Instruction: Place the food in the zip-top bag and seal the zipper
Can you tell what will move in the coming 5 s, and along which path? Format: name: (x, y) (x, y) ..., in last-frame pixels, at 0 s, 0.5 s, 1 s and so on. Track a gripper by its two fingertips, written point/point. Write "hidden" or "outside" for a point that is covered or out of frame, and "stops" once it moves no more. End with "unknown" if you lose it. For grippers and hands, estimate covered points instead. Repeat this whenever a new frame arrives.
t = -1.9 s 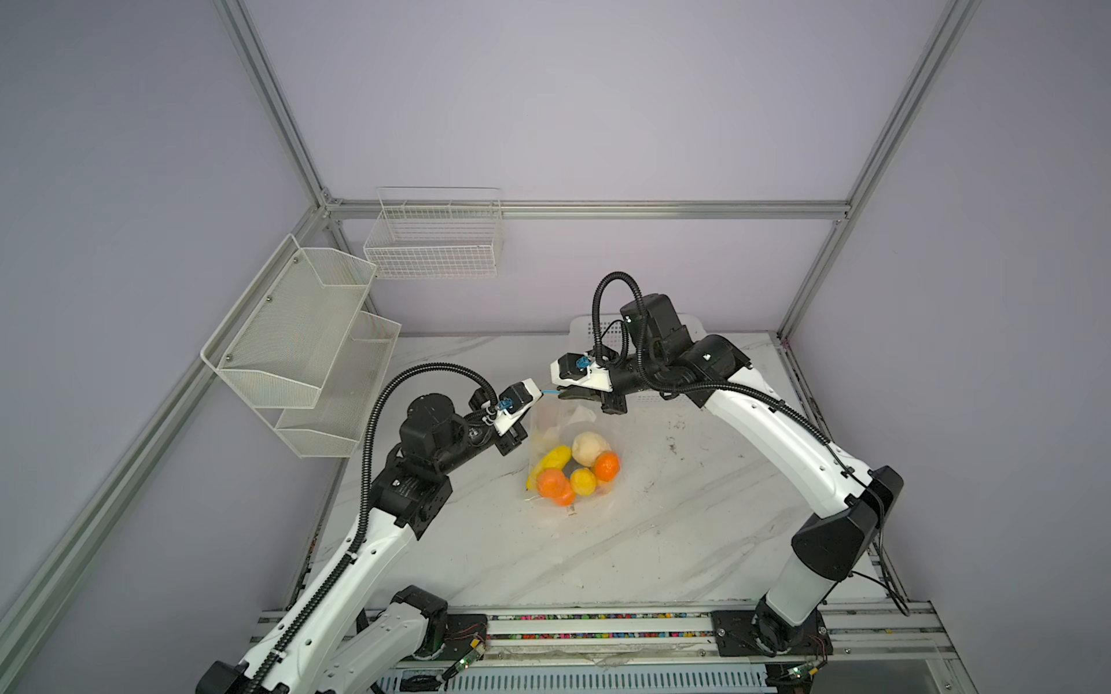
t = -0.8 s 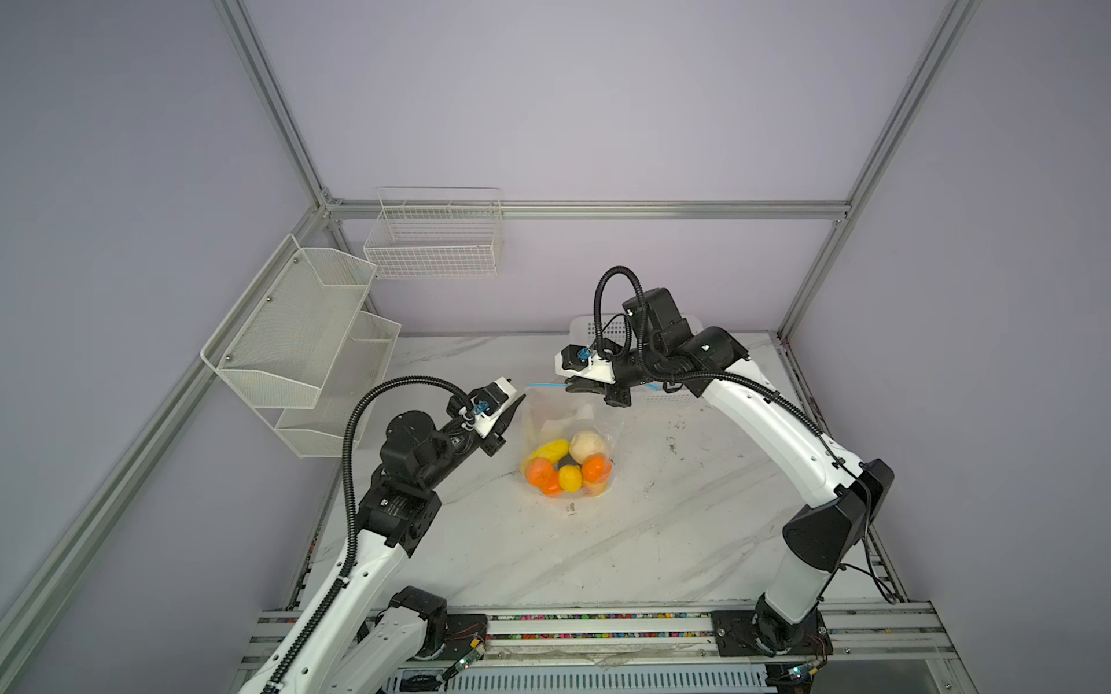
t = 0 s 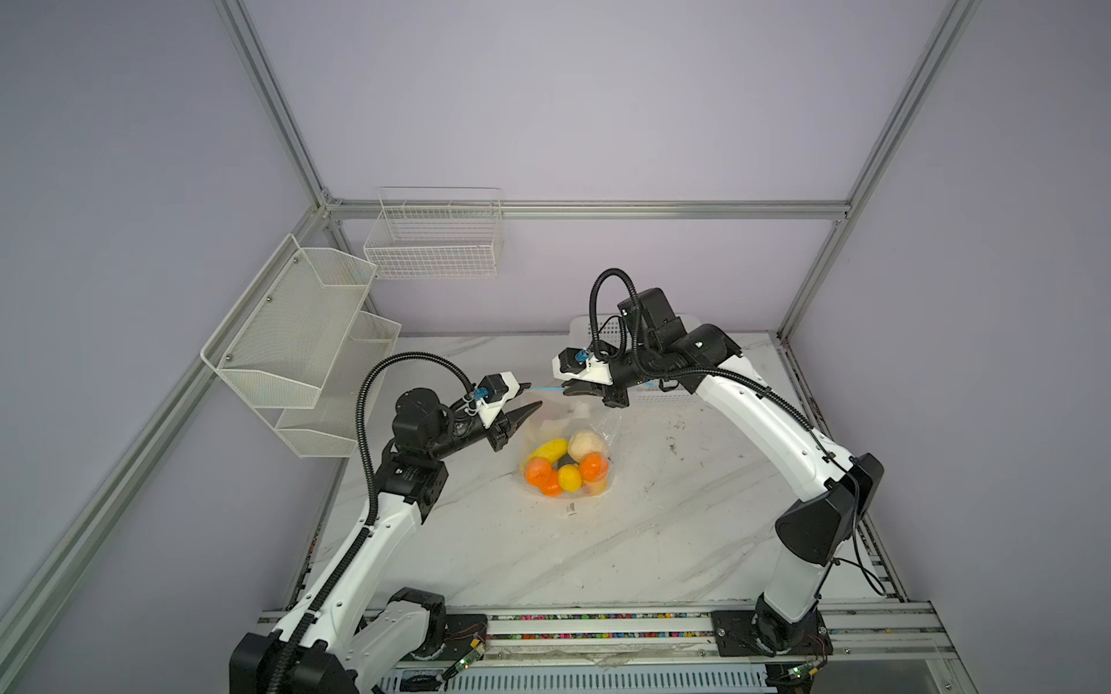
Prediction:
clear zip-top bag with blue zipper, filled with toy food: (569, 441) (569, 441) (568, 443) (568, 446) (568, 446) (566, 446) (559, 444) (555, 441) (552, 437) (546, 436) (544, 434)
robot's left gripper: (530, 386)/(540, 402) (541, 395)/(545, 402) (545, 398)/(545, 400) (537, 391)/(543, 400) (540, 395)/(540, 396) (530, 394)/(531, 395) (517, 387)/(518, 388) (504, 382)/(505, 383) (493, 380)/(494, 380) (487, 378)/(488, 379) (483, 377)/(484, 378)
robot's right gripper: (565, 393)/(565, 388) (565, 394)/(564, 389) (565, 395)/(564, 389) (564, 396)/(564, 390) (565, 395)/(564, 390) (563, 395)/(562, 389) (564, 393)/(563, 388) (565, 391)/(565, 386) (573, 384)/(572, 379) (582, 382)/(582, 377) (591, 380)/(591, 375)

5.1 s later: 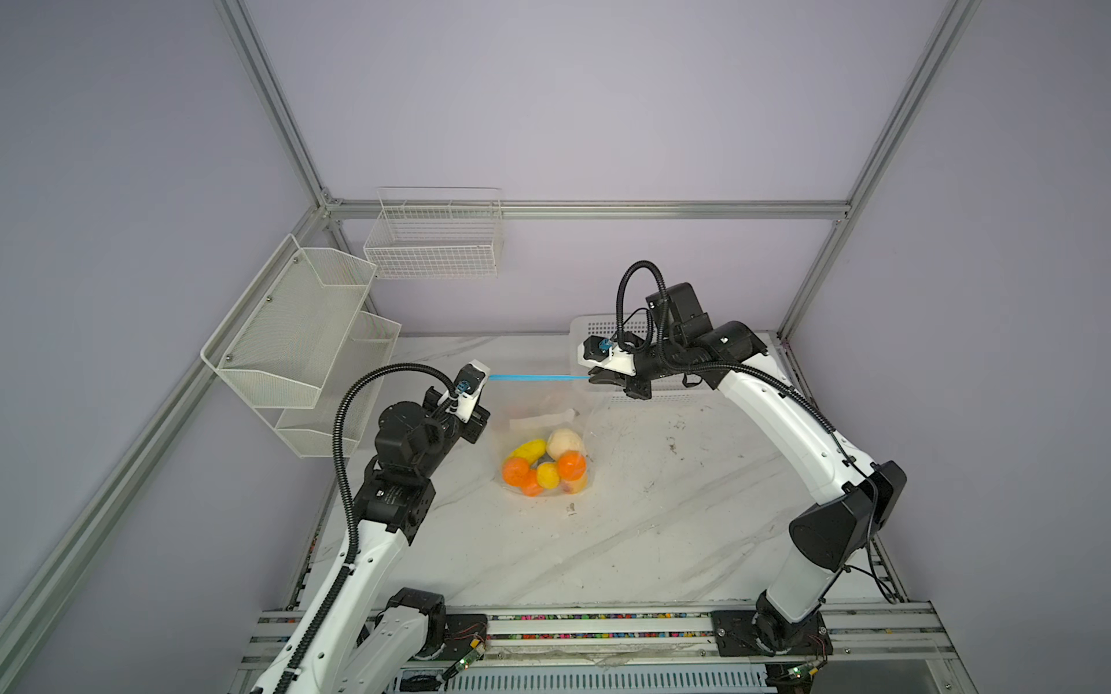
robot's right gripper: (593, 380)/(593, 375) (598, 381)/(598, 376) (600, 380)/(600, 375) (601, 380)/(601, 375) (600, 381)/(600, 374) (595, 383)/(596, 375) (589, 394)/(590, 368) (552, 407)/(551, 377) (534, 388)/(532, 357) (537, 380)/(536, 367) (537, 375)/(537, 373)

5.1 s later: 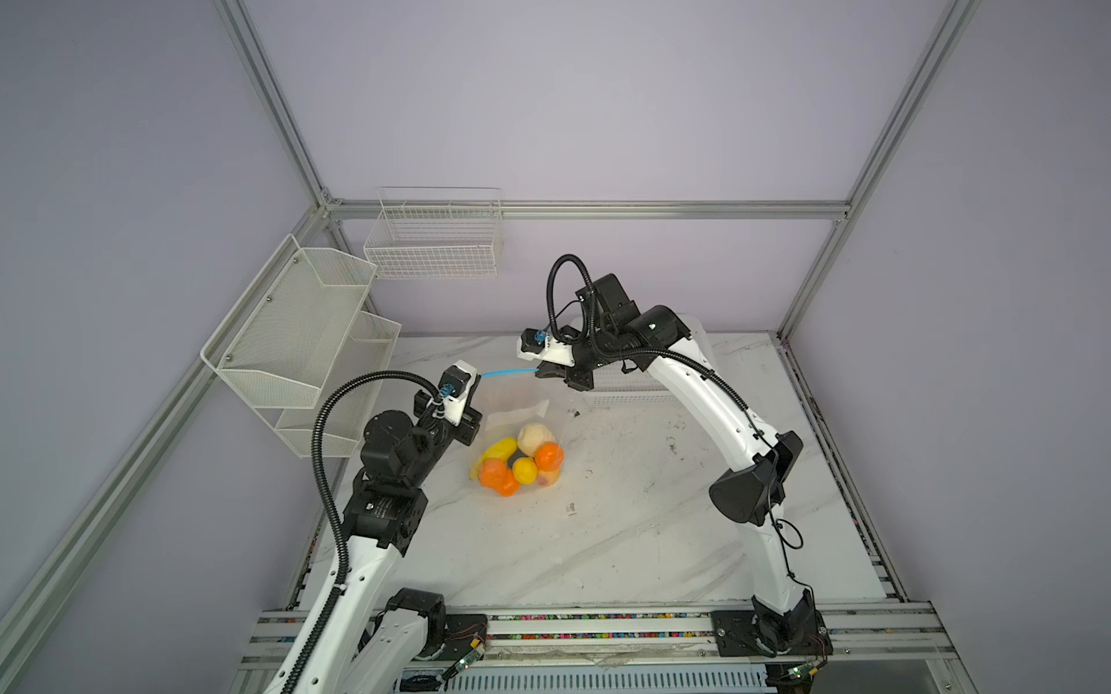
clear zip-top bag with blue zipper, filled with toy food: (523, 427) (545, 430) (549, 484) (539, 475) (529, 467) (522, 461) stops
robot's left gripper: (477, 376)/(478, 377) (493, 395)/(494, 396) (491, 437)/(492, 438) (479, 454)/(489, 456) (450, 432)/(496, 442) (450, 435)/(496, 444) (456, 436)/(502, 444) (455, 441)/(497, 437) (467, 444)/(506, 437) (471, 443)/(509, 438) (479, 438)/(515, 435)
robot's right gripper: (538, 375)/(538, 373) (557, 390)/(557, 388) (556, 427)/(556, 425) (518, 427)/(518, 425) (516, 404)/(516, 402) (520, 407)/(521, 400) (513, 397)/(521, 366) (522, 464)/(524, 442) (523, 491)/(526, 466) (516, 480)/(520, 449) (542, 489)/(549, 458)

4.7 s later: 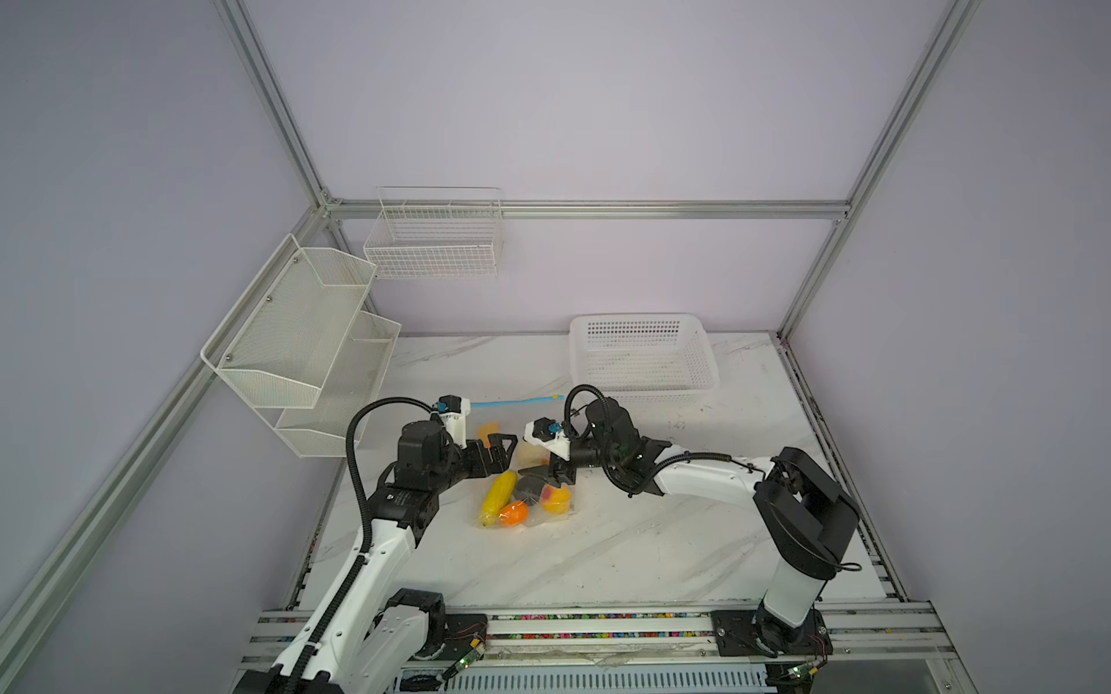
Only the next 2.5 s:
robot's left gripper: (479, 443)/(515, 439) (465, 434)/(505, 430) (436, 434)/(480, 431) (425, 414)/(469, 412) stops
robot's right gripper: (521, 472)/(526, 440) (566, 457)/(579, 428) (660, 400)/(693, 393) (691, 399)/(723, 397) (703, 404)/(745, 407) (705, 393)/(746, 395)

